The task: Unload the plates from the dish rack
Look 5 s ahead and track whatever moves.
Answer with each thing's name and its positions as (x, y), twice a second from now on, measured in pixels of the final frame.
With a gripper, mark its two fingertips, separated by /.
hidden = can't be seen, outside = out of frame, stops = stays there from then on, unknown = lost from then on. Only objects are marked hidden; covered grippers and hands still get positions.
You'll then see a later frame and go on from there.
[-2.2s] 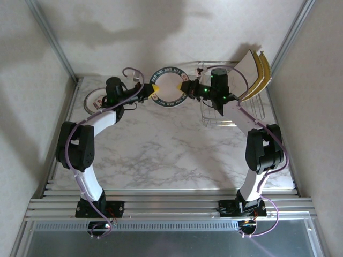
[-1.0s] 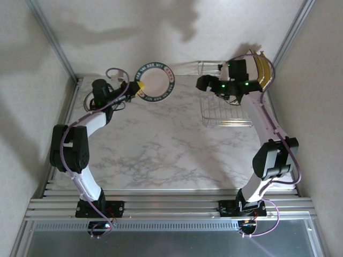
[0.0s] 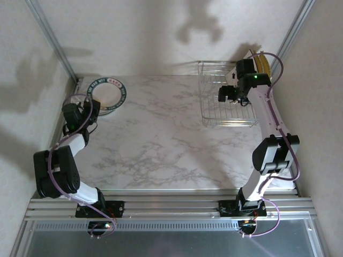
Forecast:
round plate with green rim: (107, 94) (104, 95) (102, 96) (100, 97) (100, 99) (101, 100) stops
robot's left gripper: (99, 102)/(99, 102) (95, 107)/(95, 106) (94, 107)/(94, 107) (93, 105)/(93, 104) (94, 106)/(94, 105) (91, 108)/(94, 103) (89, 111)/(95, 104) (81, 107)/(96, 98) (105, 97)/(124, 95) (116, 98)/(135, 99) (117, 99)/(135, 100)
robot's right gripper: (224, 99)/(244, 100) (223, 100)/(243, 101) (223, 100)/(243, 101) (223, 100)/(243, 101) (223, 100)/(243, 101) (223, 100)/(243, 101) (222, 100)/(242, 101) (223, 100)/(243, 100) (238, 81)/(258, 83) (247, 79)/(267, 81) (246, 74)/(265, 74)

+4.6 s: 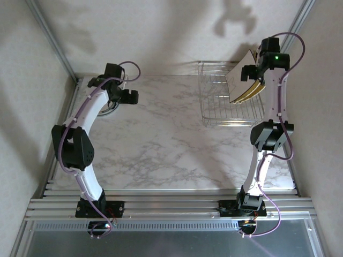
white square plate: (242, 76) (242, 76) (242, 76) (242, 76) (240, 75) (239, 74) (237, 73) (238, 72) (240, 72) (243, 69) (238, 63)
robot's right gripper: (247, 78)/(267, 79) (245, 74)/(263, 74) (242, 73)/(259, 73) (242, 72)/(257, 72) (245, 70)/(256, 71) (247, 70)/(253, 70) (244, 72)/(248, 72) (244, 71)/(245, 71) (245, 71)/(246, 72) (252, 66)/(253, 66) (249, 60)/(250, 60)

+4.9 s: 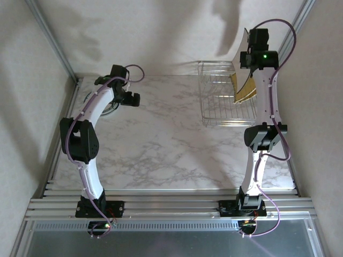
white square plate: (242, 60) (223, 71) (205, 80) (196, 82) (188, 83) (175, 89) (171, 87) (170, 87) (169, 86) (164, 85) (149, 89)
robot's left gripper: (117, 101)/(136, 103) (117, 102)/(135, 104) (121, 99)/(139, 99) (126, 97)/(143, 97) (145, 92)/(154, 88) (154, 91)/(158, 87) (156, 91)/(158, 89) (156, 91)/(156, 91) (155, 90)/(156, 90) (151, 90)/(151, 90) (134, 94)/(134, 94)
robot's right gripper: (251, 60)/(253, 60) (237, 71)/(238, 71) (220, 88)/(221, 88) (210, 91)/(210, 92) (204, 92)/(205, 92) (191, 96)/(191, 97) (188, 95)/(188, 96) (187, 94)/(187, 95) (185, 89)/(187, 93) (185, 82)/(192, 92) (205, 72)/(224, 78)

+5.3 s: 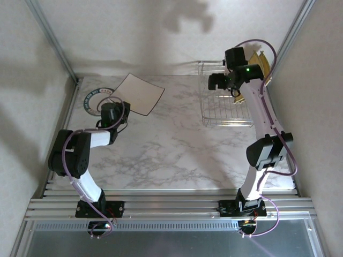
white square plate: (137, 95) (140, 93) (145, 96) (142, 98) (143, 101) stops
robot's left gripper: (129, 104)/(129, 103) (134, 105)/(134, 105) (144, 107)/(144, 106) (141, 109)/(141, 109) (142, 112)/(142, 112) (141, 113)/(141, 113) (140, 112)/(140, 112) (141, 113)/(141, 110) (141, 115)/(140, 105) (141, 117)/(140, 102) (138, 116)/(139, 100)
robot's right gripper: (214, 85)/(235, 86) (218, 92)/(239, 92) (218, 95)/(239, 94) (218, 94)/(239, 93) (217, 96)/(238, 95) (217, 96)/(238, 96) (216, 97)/(237, 96) (215, 97)/(236, 96) (215, 96)/(236, 96) stops

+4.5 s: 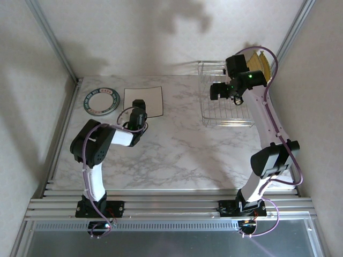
robot's left gripper: (141, 117)/(140, 102) (138, 115)/(138, 100) (140, 119)/(141, 103) (123, 86)/(136, 74) (102, 86)/(121, 83) (105, 95)/(123, 93) (106, 92)/(124, 91) stops
robot's right gripper: (216, 95)/(237, 95) (215, 94)/(236, 93) (216, 95)/(237, 95) (230, 81)/(252, 82) (246, 79)/(266, 81) (247, 70)/(267, 72) (246, 72)/(265, 73) (247, 72)/(263, 74) (252, 71)/(262, 72) (254, 72)/(260, 73) (253, 71)/(255, 72)

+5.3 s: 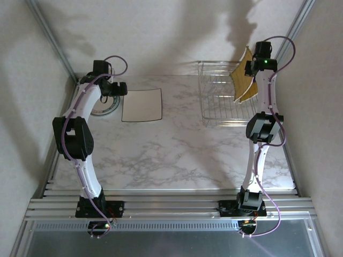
square bamboo plate: (243, 74) (247, 74) (241, 66) (235, 58) (215, 64) (197, 74) (189, 84) (185, 83) (179, 84) (175, 86) (174, 86)
robot's left gripper: (105, 93)/(123, 91) (105, 96)/(124, 95) (105, 101)/(123, 100) (106, 108)/(125, 108) (108, 108)/(127, 107) (109, 106)/(128, 106) (110, 106)/(129, 105) (127, 96)/(143, 95) (154, 88)/(161, 87) (158, 90)/(161, 88) (159, 89)/(159, 88)
robot's right gripper: (254, 71)/(256, 72) (256, 70)/(258, 70) (255, 62)/(258, 62) (245, 56)/(248, 56) (228, 64)/(231, 64) (211, 78)/(213, 78) (208, 92)/(209, 93) (205, 87)/(206, 88) (197, 91)/(197, 92) (194, 90)/(194, 91) (193, 91)/(193, 92)

